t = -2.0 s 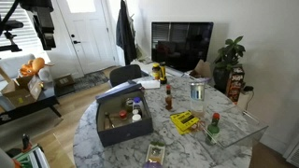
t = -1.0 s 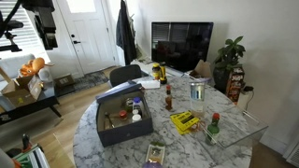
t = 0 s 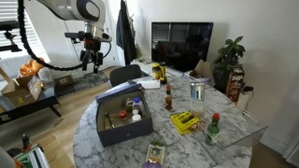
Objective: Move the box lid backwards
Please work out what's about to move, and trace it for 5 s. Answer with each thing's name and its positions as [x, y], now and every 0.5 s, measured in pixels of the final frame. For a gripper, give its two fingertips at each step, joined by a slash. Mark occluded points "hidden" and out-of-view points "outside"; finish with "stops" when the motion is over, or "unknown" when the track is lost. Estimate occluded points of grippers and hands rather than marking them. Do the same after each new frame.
dark blue box lid: [119, 92] [119, 92] [119, 92] [119, 92] [119, 92] [119, 92] [118, 92] [112, 92] [106, 77] [100, 62] [106, 59]
gripper: [94, 73]/[84, 70] [98, 75]/[90, 70] [115, 85]/[109, 76] [118, 84]/[111, 75] [127, 93]/[120, 84] [126, 95]/[120, 88] [124, 91]/[122, 89] [119, 85]/[119, 85] [110, 66]/[110, 65] [115, 56]/[115, 55] [122, 57]/[122, 56]

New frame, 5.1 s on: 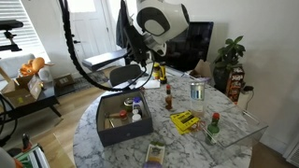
dark blue box lid: [107, 59] [128, 62] [139, 45] [165, 39] [183, 43] [189, 50] [196, 58] [196, 67] [195, 77] [192, 74] [190, 74]
gripper: [125, 58]/[125, 57] [144, 65]/[144, 65] [148, 47]/[148, 46] [164, 45]/[164, 44] [172, 46]/[172, 45] [173, 57]/[173, 56] [181, 59]/[181, 58] [183, 62]/[183, 62] [183, 74]/[184, 74] [185, 69]/[186, 68] [182, 68]/[182, 67]

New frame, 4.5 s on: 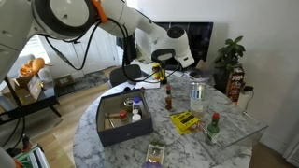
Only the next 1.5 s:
dark blue box lid: [192, 74] [190, 74] [190, 77] [193, 89]
gripper: [185, 68]/[185, 68] [182, 68]/[182, 67] [184, 71]/[186, 67] [192, 67]/[194, 56]

